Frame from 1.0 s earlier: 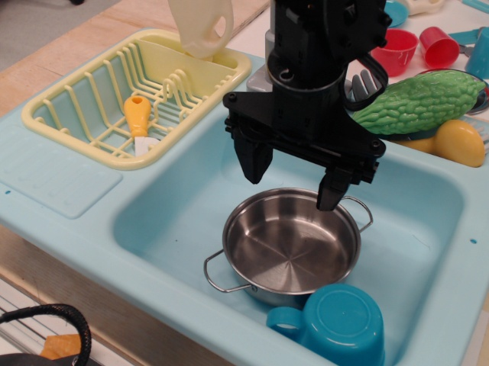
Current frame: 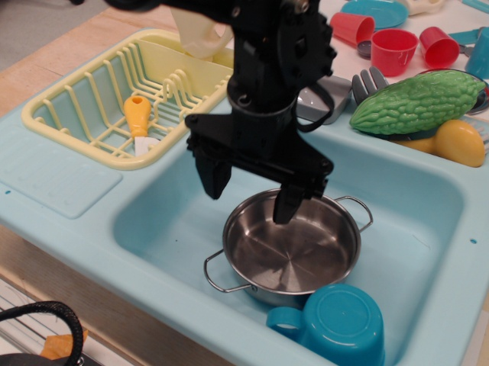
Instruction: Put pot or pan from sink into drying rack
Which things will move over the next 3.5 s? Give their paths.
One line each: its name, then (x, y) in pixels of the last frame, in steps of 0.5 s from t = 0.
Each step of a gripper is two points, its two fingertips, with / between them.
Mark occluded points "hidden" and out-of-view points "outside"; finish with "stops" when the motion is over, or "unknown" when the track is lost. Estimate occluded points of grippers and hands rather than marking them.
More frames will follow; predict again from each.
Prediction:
steel pot with two handles: (291, 247) (289, 244) (287, 242) (269, 211) (252, 180) (228, 142) (173, 74) (131, 48)
black robot gripper: (215, 198)/(280, 223) (216, 213)/(266, 231) (218, 227)/(251, 239) (199, 202)/(226, 211) (181, 177)/(200, 183) (155, 144)/(169, 148) (103, 81)/(118, 82) (66, 60)/(82, 61)

